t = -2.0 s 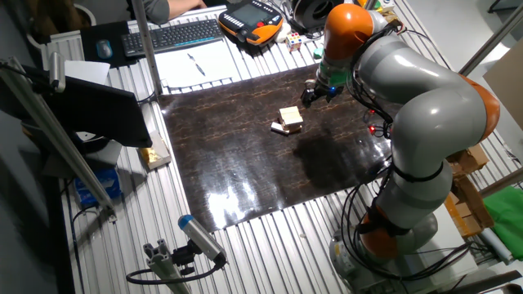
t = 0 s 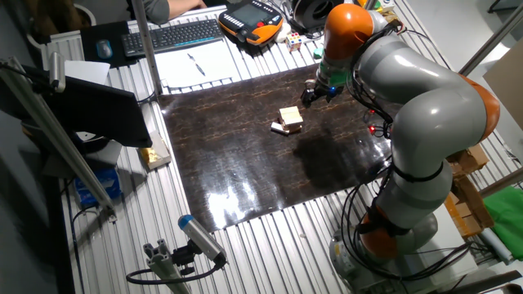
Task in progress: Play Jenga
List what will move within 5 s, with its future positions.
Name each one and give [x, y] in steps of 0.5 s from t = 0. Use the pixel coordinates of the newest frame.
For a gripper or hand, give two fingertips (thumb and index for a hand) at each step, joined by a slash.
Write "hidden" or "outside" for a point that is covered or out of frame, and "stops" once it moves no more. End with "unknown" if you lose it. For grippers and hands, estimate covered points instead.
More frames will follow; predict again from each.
human hand: [201, 4]/[205, 7] [201, 4]/[205, 7] [201, 4]/[205, 7] [201, 4]/[205, 7] [201, 4]/[205, 7] [194, 2]/[195, 7] [168, 9]/[172, 16] stops
gripper: [306, 106]/[327, 101] [306, 106]/[327, 101] [306, 106]/[327, 101] [308, 107]/[325, 101] [314, 107]/[320, 104] stops

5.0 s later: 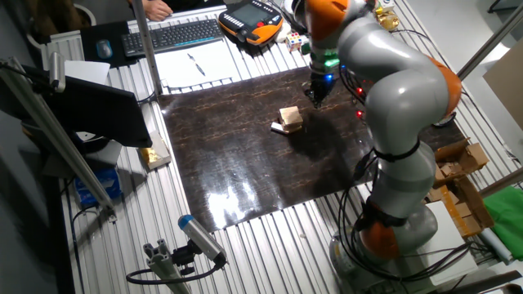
gripper: [317, 106]/[317, 106] [315, 105]/[315, 105] [299, 106]/[299, 106] [284, 115]/[284, 115] [279, 119]/[279, 118] [278, 120]/[278, 120] [278, 123]/[278, 123] stops

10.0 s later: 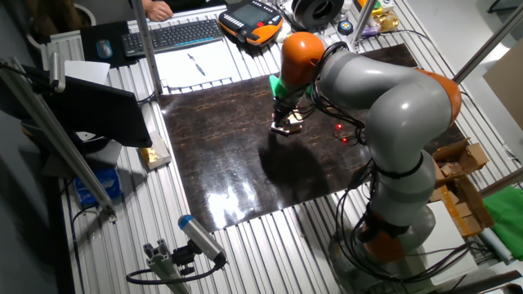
gripper: [277, 121]/[277, 125] [274, 114]/[275, 126] [270, 112]/[271, 124] [270, 112]/[270, 124] [271, 113]/[271, 126] [271, 116]/[270, 130] [273, 118]/[271, 131] [274, 120]/[272, 132] stops

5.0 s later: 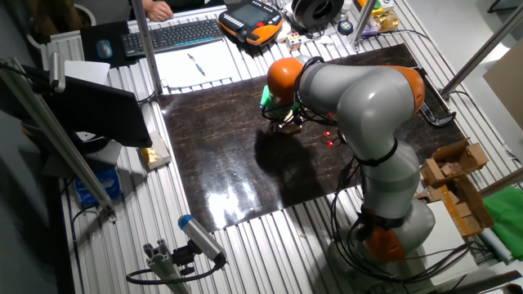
gripper: [274, 123]/[272, 131] [274, 124]/[272, 130] [273, 124]/[272, 130] [273, 125]/[272, 130] [273, 125]/[272, 131] [273, 126]/[271, 132] [272, 127]/[271, 132] [272, 128]/[270, 133] [271, 129]/[269, 134] [268, 130]/[267, 136] [267, 130]/[265, 136]

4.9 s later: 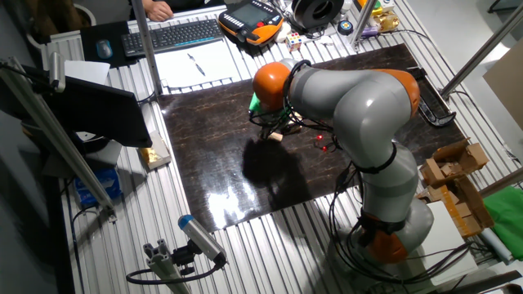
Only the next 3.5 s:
human hand: [168, 8]/[172, 15] [168, 8]/[172, 15] [168, 8]/[172, 15] [168, 8]/[172, 15] [168, 8]/[172, 15] [168, 8]/[172, 15] [168, 8]/[172, 15] [185, 11]/[189, 19]
gripper: [267, 130]/[265, 136] [266, 130]/[264, 137] [266, 129]/[266, 136] [268, 130]/[269, 135] [273, 124]/[273, 126] [279, 117]/[279, 117] [285, 113]/[285, 113] [289, 115]/[289, 115]

